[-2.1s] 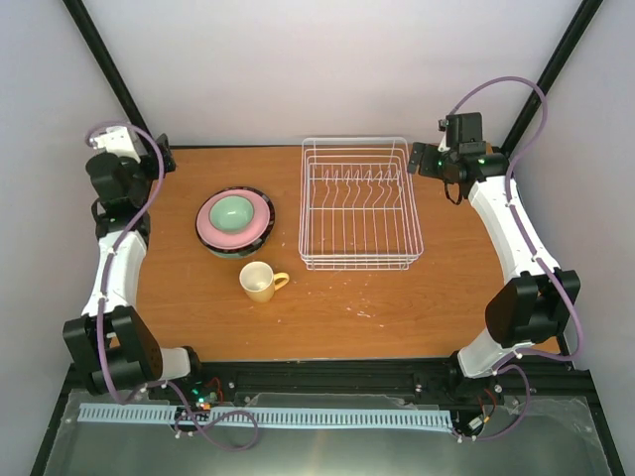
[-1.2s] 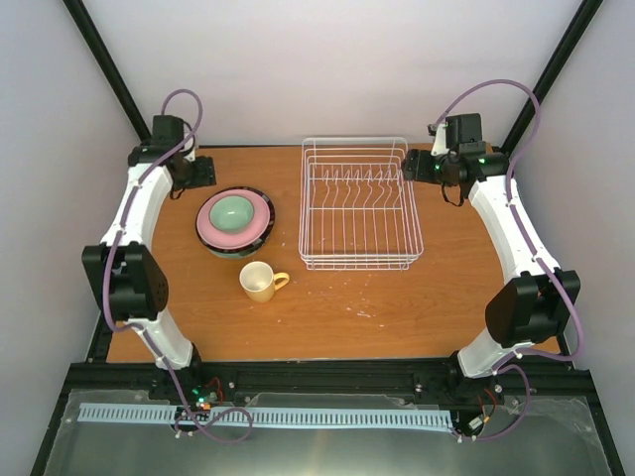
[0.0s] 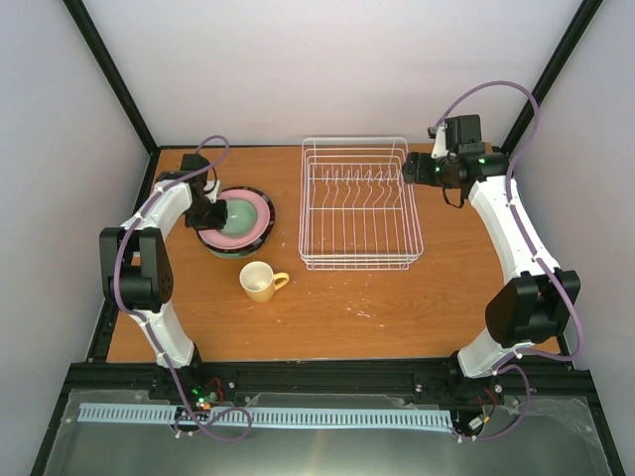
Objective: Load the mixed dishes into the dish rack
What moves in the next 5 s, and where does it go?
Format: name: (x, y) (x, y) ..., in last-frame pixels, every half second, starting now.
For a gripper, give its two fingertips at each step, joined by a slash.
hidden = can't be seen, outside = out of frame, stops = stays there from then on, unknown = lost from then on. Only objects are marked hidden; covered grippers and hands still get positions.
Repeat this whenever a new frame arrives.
green floral bowl: (236, 217) (241, 214) (249, 185) (271, 161) (308, 167) (307, 164) (309, 161) (313, 156) (317, 165) (321, 173) (321, 169)
robot's left gripper: (217, 227)/(224, 227) (222, 223)/(224, 223) (229, 196)/(231, 196) (269, 161)/(269, 161) (309, 171)/(308, 170) (309, 166)/(308, 166) (313, 166)/(312, 165) (315, 163)/(315, 162) (319, 175)/(319, 175) stops
robot's right gripper: (403, 169)/(434, 173) (404, 172)/(436, 176) (398, 168)/(430, 172) (359, 160)/(364, 170) (334, 160)/(325, 173) (337, 154)/(323, 170) (336, 158)/(324, 173) (332, 166)/(322, 180) (335, 163)/(325, 175) stops

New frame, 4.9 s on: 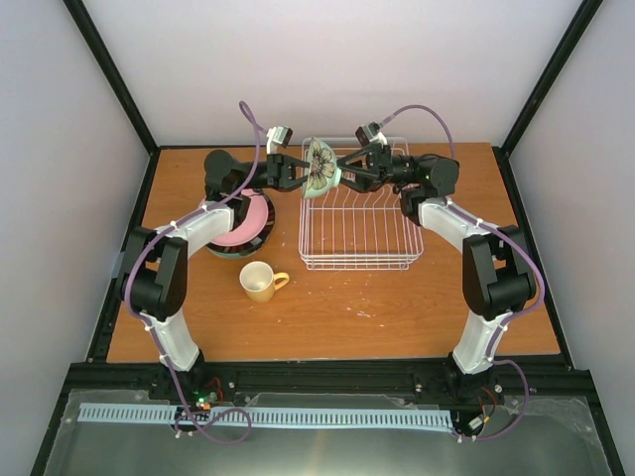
green floral bowl: (321, 169) (320, 169) (320, 168) (325, 171) (330, 178) (336, 181) (350, 193) (359, 210) (379, 212) (384, 220) (386, 219)
robot's left gripper: (322, 173)/(322, 172) (321, 173)/(321, 172) (322, 172)/(322, 172) (327, 175)/(326, 173) (330, 177)/(329, 174) (333, 180)/(332, 176) (329, 179)/(329, 174) (312, 176)/(314, 172) (287, 173)/(293, 171) (265, 196)/(276, 198) (225, 224)/(241, 230)
robot's right gripper: (337, 165)/(330, 176) (337, 166)/(331, 175) (337, 165)/(331, 175) (342, 168)/(338, 178) (347, 173)/(344, 184) (349, 176)/(351, 184) (363, 185)/(369, 193) (368, 200)/(379, 207) (382, 203)/(397, 207) (378, 213)/(395, 212) (380, 210)/(398, 207)

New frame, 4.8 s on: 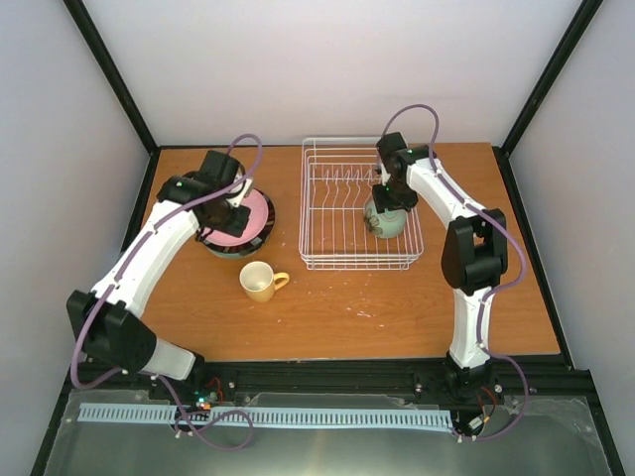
green floral bowl: (385, 218) (387, 220) (389, 227) (390, 229) stops
yellow mug: (260, 282) (260, 282) (260, 282) (260, 282) (261, 282) (265, 271) (269, 205) (250, 137) (257, 133) (265, 141) (268, 144)
robot's left gripper: (230, 220)/(244, 225) (228, 252)/(242, 259) (234, 258)/(248, 267) (237, 268)/(250, 277) (240, 266)/(253, 276) (252, 270)/(253, 270) (251, 191)/(253, 192) (240, 142)/(241, 142) (242, 141)/(243, 141) (253, 151)/(255, 151) (256, 151)/(257, 151)
robot's right gripper: (379, 211)/(397, 208) (381, 213)/(399, 210) (380, 210)/(405, 207) (383, 192)/(411, 189) (385, 187)/(413, 185) (387, 185)/(415, 182) (357, 156)/(380, 160) (326, 143)/(336, 161) (316, 115)/(320, 137) (306, 109)/(308, 129) (284, 133)/(286, 143)

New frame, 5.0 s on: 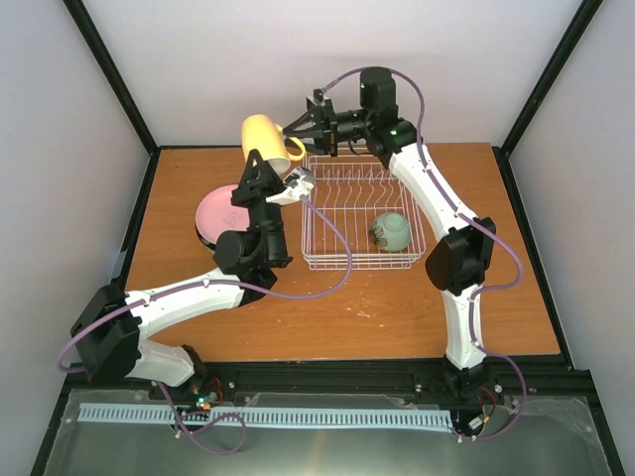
yellow mug: (268, 144) (267, 145) (269, 145) (271, 144) (288, 137) (315, 124) (353, 104) (385, 81) (388, 60) (384, 158) (379, 163)
robot's left gripper: (256, 151)/(257, 152) (253, 152)/(254, 152) (254, 153)/(256, 153) (257, 151)/(259, 151) (257, 149)/(272, 154) (248, 147)/(271, 154) (187, 144)/(216, 143) (212, 156)/(239, 156) (218, 127)/(245, 129) (229, 131)/(253, 134) (235, 141)/(258, 145)
robot's right gripper: (284, 134)/(285, 143) (284, 134)/(284, 138) (285, 135)/(286, 139) (287, 136)/(287, 139) (292, 136)/(292, 139) (340, 112)/(340, 116) (376, 95)/(379, 96) (395, 91)/(400, 91) (393, 27)/(399, 25) (381, 149)/(384, 147) (387, 165)/(391, 163)

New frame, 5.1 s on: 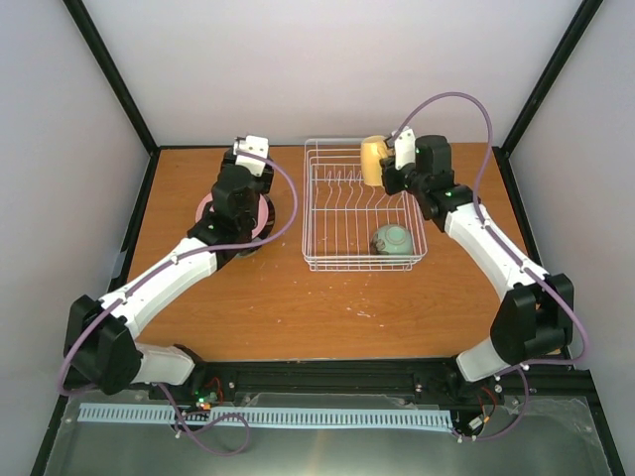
green floral bowl: (392, 243) (393, 251) (393, 251) (393, 252) (393, 253) (393, 256) (393, 256) (392, 256) (390, 257) stops
yellow mug: (377, 161) (348, 214) (339, 221) (331, 226) (329, 226) (332, 229) (335, 234) (332, 238) (330, 240) (327, 241) (330, 235)
robot's left gripper: (237, 143)/(260, 147) (242, 153)/(264, 157) (241, 158)/(262, 162) (237, 164)/(258, 167) (237, 170)/(258, 173) (234, 174)/(255, 177) (234, 174)/(255, 177) stops
robot's right gripper: (382, 161)/(386, 159) (354, 213)/(358, 211) (343, 218)/(346, 216) (337, 225)/(340, 222) (345, 240)/(351, 236) (348, 243)/(356, 237) (358, 221)/(366, 219) (352, 224)/(359, 223) (343, 240)/(351, 239) (340, 244)/(341, 244) (352, 236)/(353, 236)

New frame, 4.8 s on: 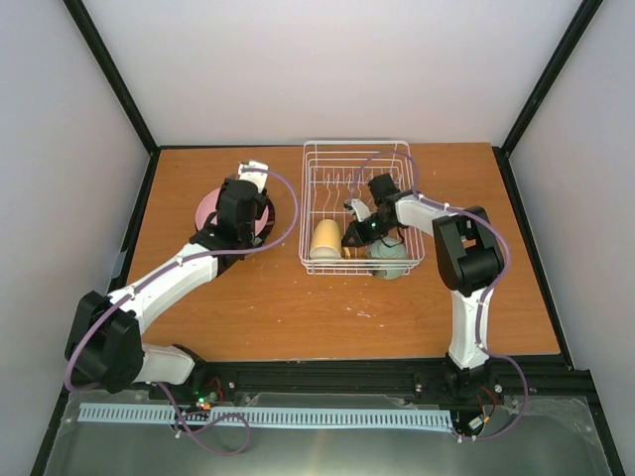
yellow mug: (327, 241) (335, 222) (341, 204) (342, 201) (336, 215) (329, 216) (328, 225) (331, 223) (327, 220) (325, 224) (328, 236)
robot's left gripper: (233, 176)/(252, 181) (232, 177)/(251, 182) (230, 180)/(249, 184) (231, 180)/(251, 185) (233, 182)/(252, 187) (226, 183)/(244, 187) (222, 189)/(241, 193) (225, 191)/(243, 195) (227, 187)/(246, 191) stops
robot's right gripper: (343, 244)/(344, 244) (362, 204)/(363, 203) (362, 197)/(363, 196) (363, 203)/(364, 202) (354, 211)/(355, 211) (346, 210)/(346, 209) (345, 217)/(346, 216) (347, 217)/(348, 216) (345, 211)/(346, 210) (340, 209)/(341, 208) (339, 228)/(340, 226)

